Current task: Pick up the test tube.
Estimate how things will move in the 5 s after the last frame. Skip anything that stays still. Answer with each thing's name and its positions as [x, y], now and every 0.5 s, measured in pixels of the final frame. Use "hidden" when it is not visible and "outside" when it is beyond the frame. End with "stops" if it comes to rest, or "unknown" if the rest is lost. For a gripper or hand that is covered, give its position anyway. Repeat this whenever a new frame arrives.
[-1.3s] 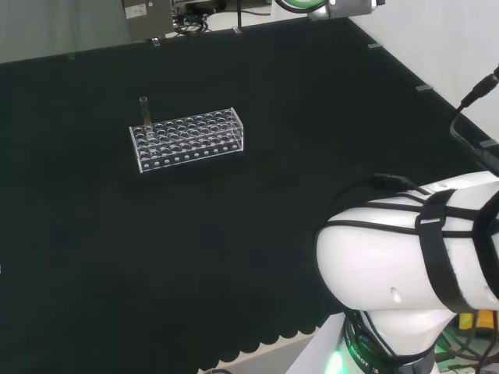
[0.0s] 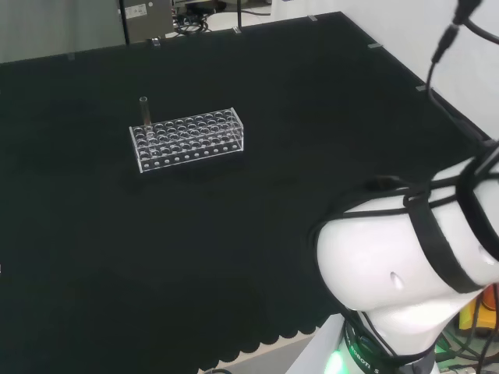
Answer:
robot's hand: outside outside outside [162, 27] [153, 59] [153, 84] [147, 100] [141, 112] [142, 112] [127, 109] [132, 115]

